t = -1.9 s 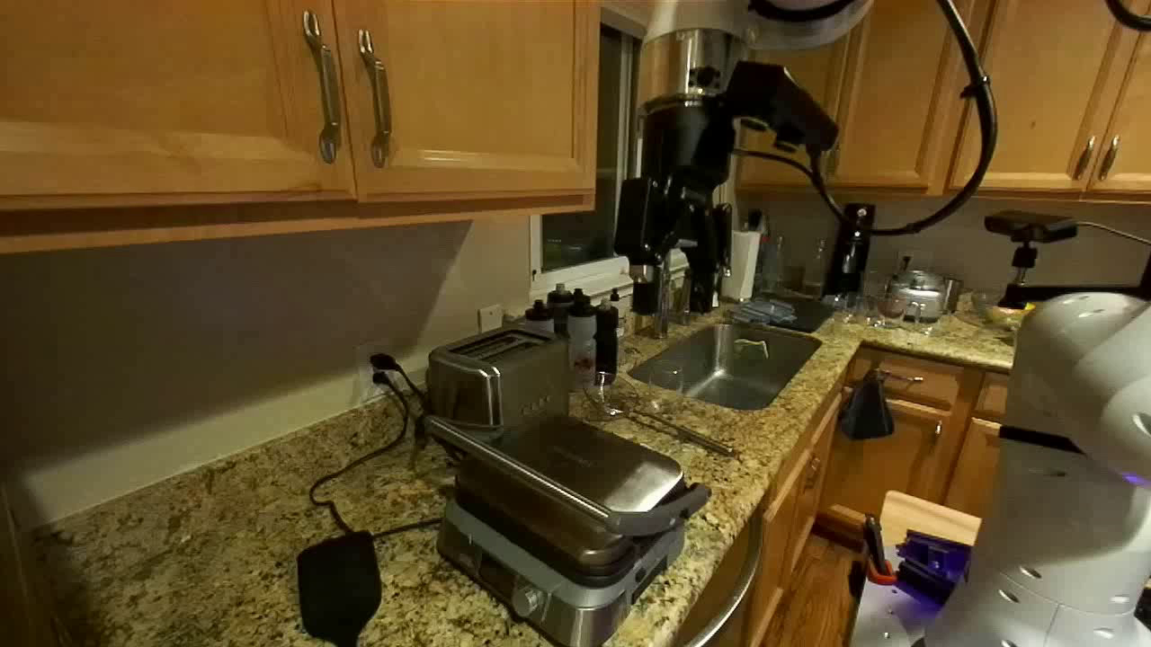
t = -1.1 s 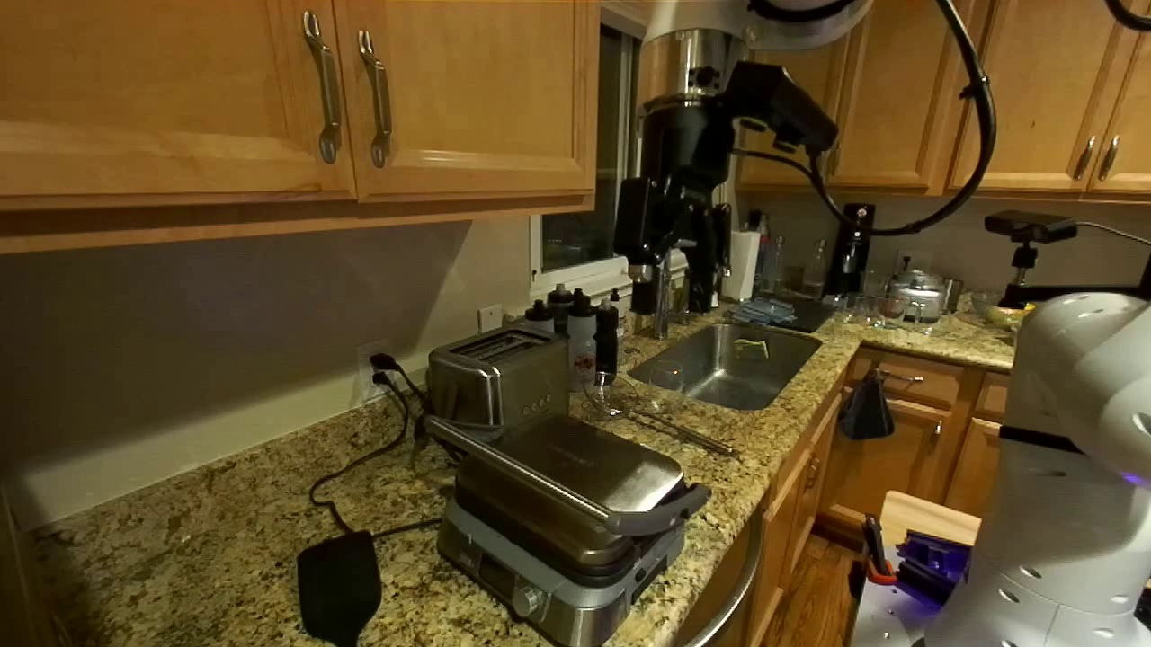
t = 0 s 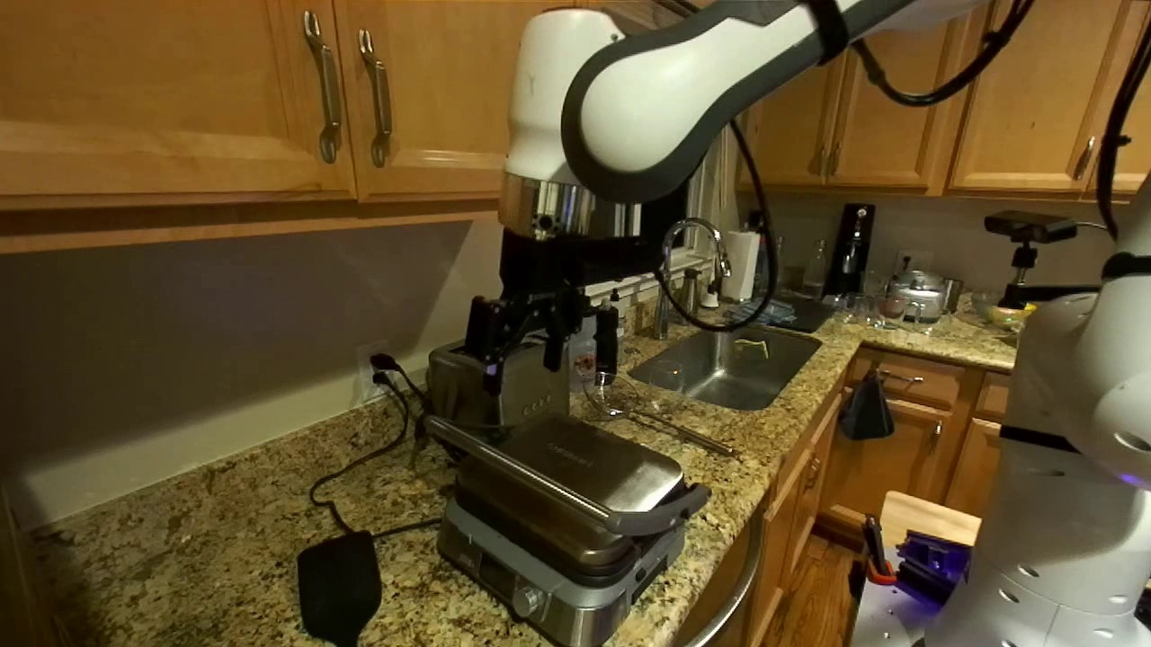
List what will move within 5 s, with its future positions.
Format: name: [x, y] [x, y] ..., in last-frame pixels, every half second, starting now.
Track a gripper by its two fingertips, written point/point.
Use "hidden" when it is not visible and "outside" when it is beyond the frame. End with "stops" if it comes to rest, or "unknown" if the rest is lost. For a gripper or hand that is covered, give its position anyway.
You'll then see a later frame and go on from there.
stainless steel panini press lid: [567, 487] [567, 487] [567, 487] [567, 487] [567, 487] [567, 487] [567, 487] [567, 487] [567, 486] [568, 479] [574, 455]
gripper: [548, 367]/[494, 388] [537, 379]/[482, 402] [533, 392]/[481, 418] [522, 425]/[473, 454] [524, 455]/[478, 487] [508, 469]/[485, 486] [497, 476]/[491, 480] [496, 476]/[491, 480] [496, 476]/[491, 480] [499, 469]/[494, 472] [513, 428]/[508, 431]

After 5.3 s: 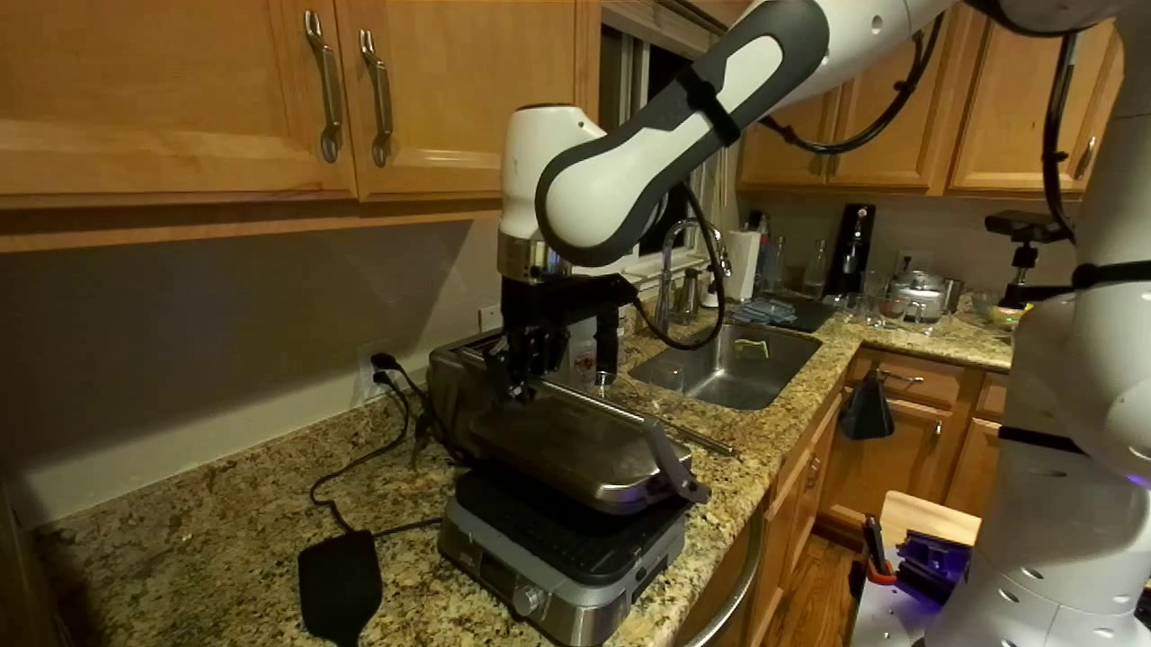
stainless steel panini press lid: [577, 442] [598, 403] [613, 388] [614, 388] [619, 386] [634, 387] [644, 390] stops
gripper: [527, 400]/[522, 403] [575, 350]/[571, 352] [610, 332]/[606, 333] [612, 332]/[608, 334] [625, 325]/[620, 326] [651, 324]/[647, 326] [664, 334]/[660, 336] [664, 339]/[660, 340] [670, 332]/[654, 340] [680, 305]/[648, 320] [685, 286]/[653, 301]

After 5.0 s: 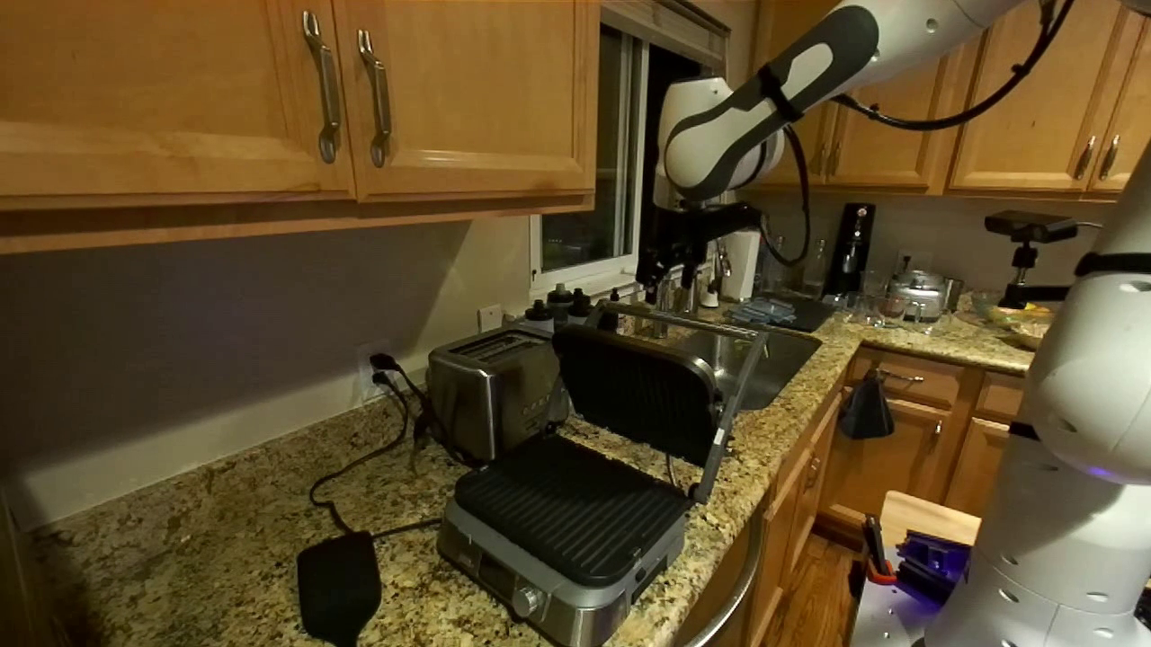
gripper: [685, 286]/[653, 301] [689, 282]/[659, 295] [688, 284]/[659, 298] [682, 296]/[659, 312] [677, 311]/[655, 328] [666, 325]/[650, 337] [660, 336]/[655, 339] [657, 337]/[655, 338] [648, 333]/[646, 334] [619, 321]/[617, 322] [593, 323]/[591, 324]

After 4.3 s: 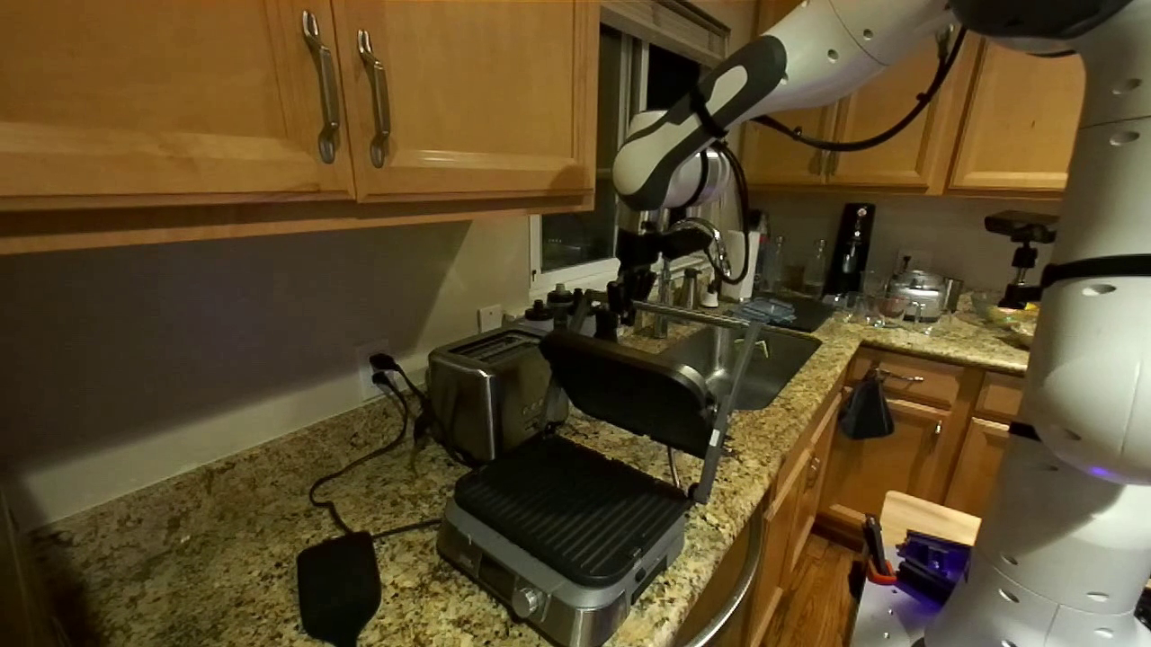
stainless steel panini press lid: [635, 386] [628, 386] [622, 386] [610, 395] [575, 440] [567, 466] [566, 474] [565, 479] stops
gripper: [629, 324]/[627, 325] [601, 321]/[599, 322] [590, 324]/[588, 325] [584, 326]/[581, 327] [507, 379]/[504, 380] [485, 417]/[481, 419] [476, 435]/[472, 438] [464, 446]/[461, 449] [447, 442]/[443, 444] [443, 452]/[439, 454] [447, 452]/[439, 455]

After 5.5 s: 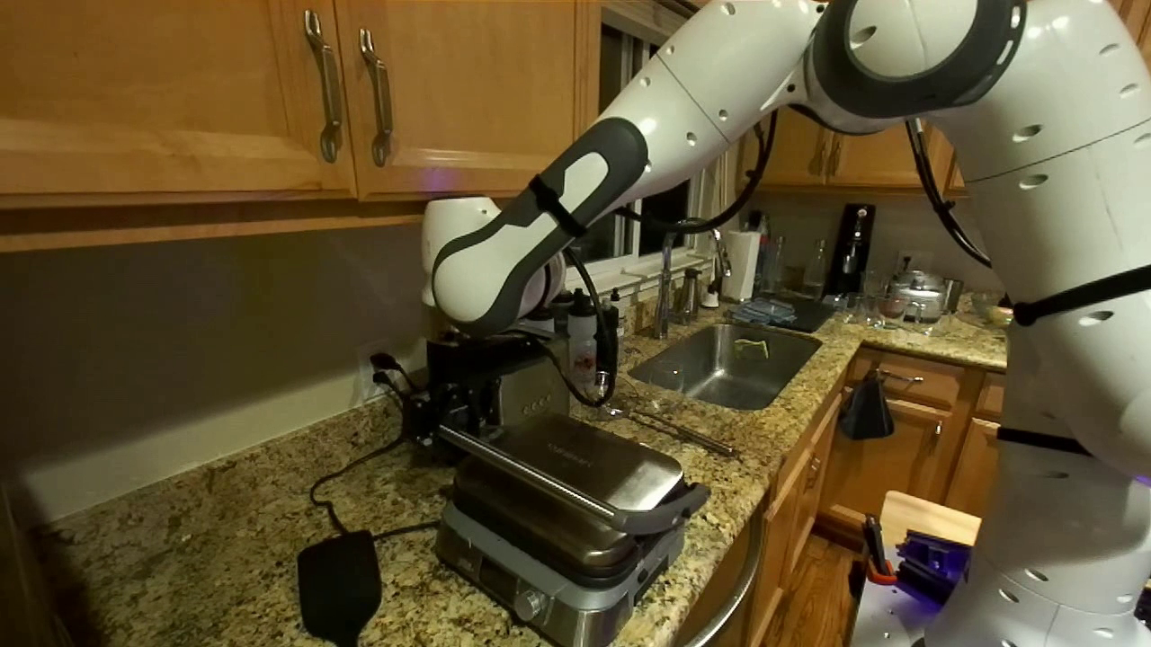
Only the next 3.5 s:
gripper: [473, 440]/[439, 455] [483, 429]/[435, 452] [478, 427]/[435, 453] [452, 375]/[405, 399] [481, 371]/[437, 397] [536, 335]/[495, 357] [603, 317]/[566, 339] [638, 306]/[601, 326]

